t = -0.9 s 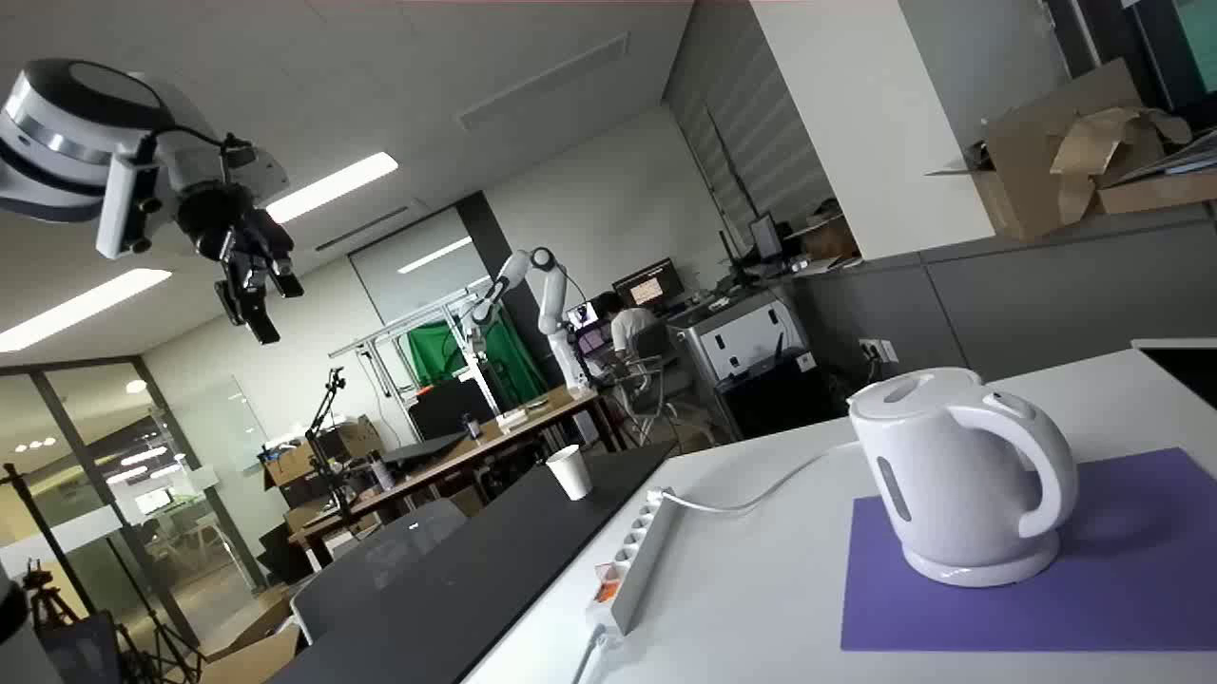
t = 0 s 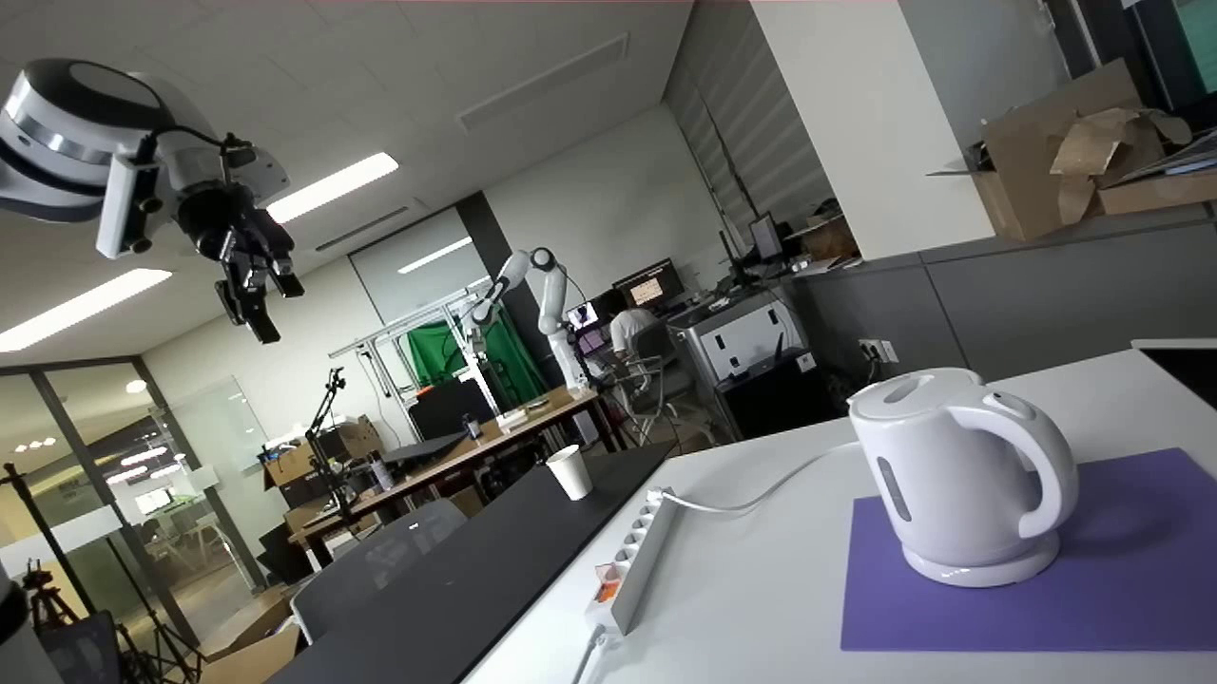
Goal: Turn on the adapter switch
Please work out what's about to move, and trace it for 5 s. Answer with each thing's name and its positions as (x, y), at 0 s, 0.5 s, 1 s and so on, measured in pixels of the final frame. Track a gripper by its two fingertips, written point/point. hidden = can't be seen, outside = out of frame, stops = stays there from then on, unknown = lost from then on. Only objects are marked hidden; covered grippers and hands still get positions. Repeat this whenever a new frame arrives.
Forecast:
black robot gripper: (270, 340)/(295, 295) (300, 342)/(331, 295) (335, 368)/(371, 321) (372, 401)/(411, 355) (408, 434)/(451, 389) (414, 440)/(457, 394) (415, 441)/(458, 395) (456, 479)/(509, 445) (510, 560)/(565, 532) (521, 576)/(576, 551) (538, 581)/(592, 557)

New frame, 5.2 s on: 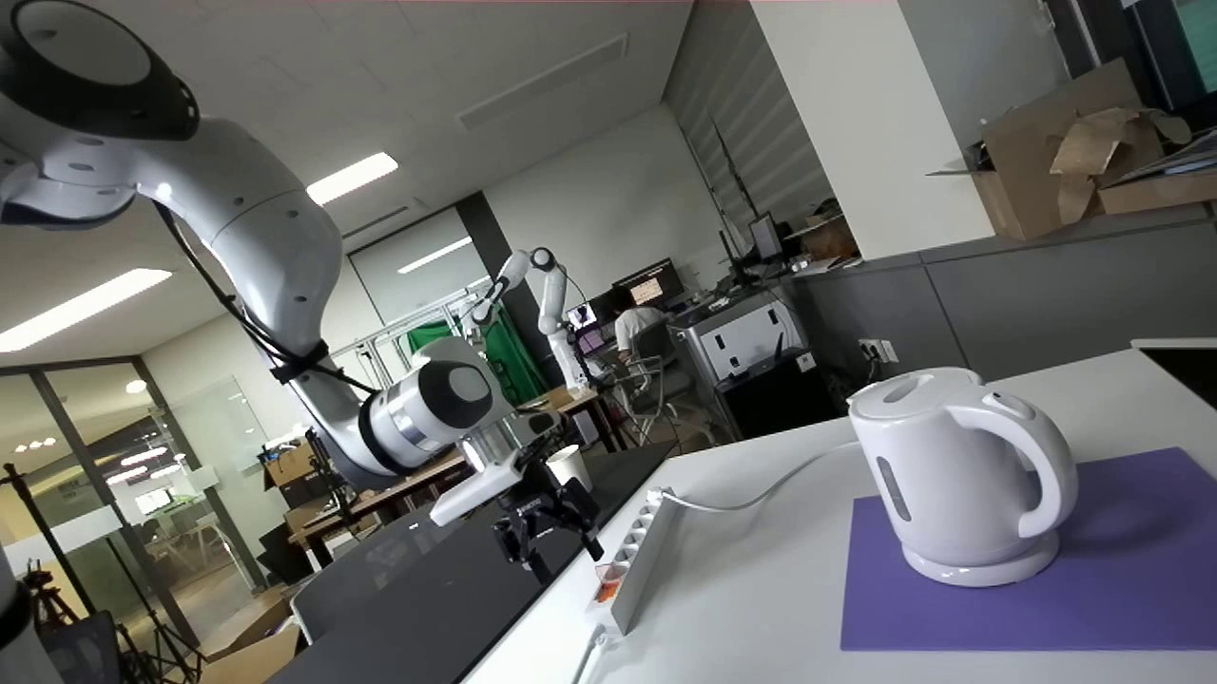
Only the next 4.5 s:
black robot gripper: (546, 581)/(599, 557) (577, 587)/(603, 575) (597, 592)/(606, 587) (601, 596)/(609, 591) (605, 598)/(612, 592) (608, 595)/(616, 590) (608, 590)/(615, 587) (605, 584)/(614, 580) (579, 559)/(592, 555) (555, 536)/(572, 532)

